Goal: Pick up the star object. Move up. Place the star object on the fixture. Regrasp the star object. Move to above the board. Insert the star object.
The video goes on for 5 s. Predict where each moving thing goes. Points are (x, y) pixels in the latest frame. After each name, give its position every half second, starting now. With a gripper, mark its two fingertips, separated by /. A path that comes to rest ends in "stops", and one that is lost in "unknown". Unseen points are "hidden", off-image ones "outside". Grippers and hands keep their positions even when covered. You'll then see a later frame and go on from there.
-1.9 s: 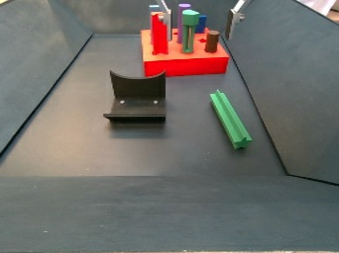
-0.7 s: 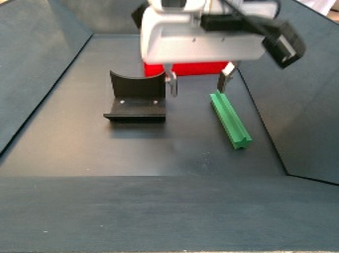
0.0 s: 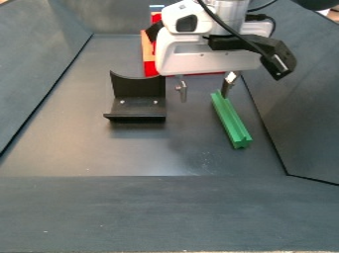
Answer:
green star peg: (230, 118) (232, 118) (233, 118) (234, 118) (238, 118) (237, 120) (239, 118) (243, 106) (248, 89) (255, 69) (266, 38)
gripper: (185, 100)/(221, 96) (196, 89)/(232, 85) (201, 102)/(235, 98) (211, 105)/(245, 102) (218, 107)/(233, 106) (217, 110)/(232, 108) (218, 108)/(233, 106) (220, 96)/(235, 95) (223, 81)/(239, 80) (227, 60)/(244, 59) (234, 33)/(252, 32)

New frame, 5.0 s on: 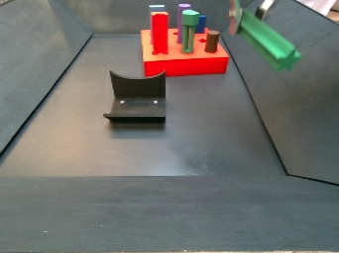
green star peg: (266, 38) (237, 35) (208, 33) (185, 32) (169, 32) (155, 33) (145, 35) (141, 44) (140, 65) (139, 80) (138, 80)
gripper: (234, 33)/(252, 32) (216, 28)/(235, 29) (194, 27)/(213, 29) (176, 28)/(195, 29) (158, 20)/(177, 22) (142, 17)/(161, 18) (131, 15)/(150, 15) (131, 15)/(149, 14) (132, 43)/(149, 43) (132, 57)/(149, 58) (125, 58)/(156, 58)

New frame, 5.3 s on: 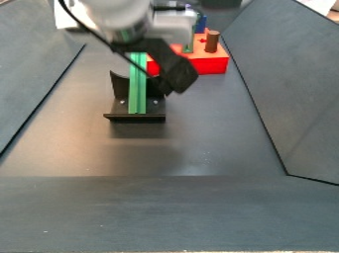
gripper: (119, 49)/(157, 50) (114, 17)/(156, 18) outside outside outside outside outside outside outside (114, 11)/(158, 6) (117, 46)/(156, 43)

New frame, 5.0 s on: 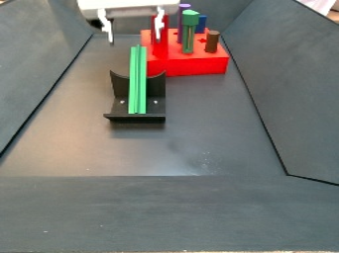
green star peg: (138, 80) (135, 69) (132, 58) (128, 36) (125, 7) hidden hidden hidden hidden hidden hidden
gripper: (117, 46)/(156, 43) (126, 66)/(149, 65) (125, 49)/(143, 49) (119, 16)/(140, 16) outside outside outside outside outside outside outside

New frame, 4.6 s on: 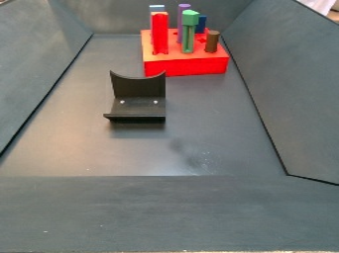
green star peg: hidden hidden hidden hidden hidden hidden (193, 0) (192, 0) (193, 0) (201, 0) (204, 0)

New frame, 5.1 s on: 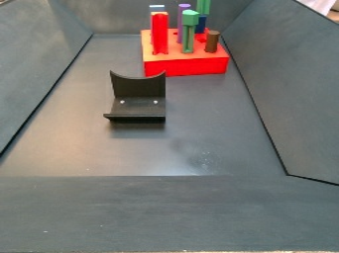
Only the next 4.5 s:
green star peg: (204, 0) (204, 2) (205, 8) (205, 12) (205, 13) (205, 14) (204, 15) (206, 16) (204, 20) (200, 26)
gripper: outside outside outside outside outside outside outside outside (198, 2)/(210, 3) (193, 14)/(205, 15)

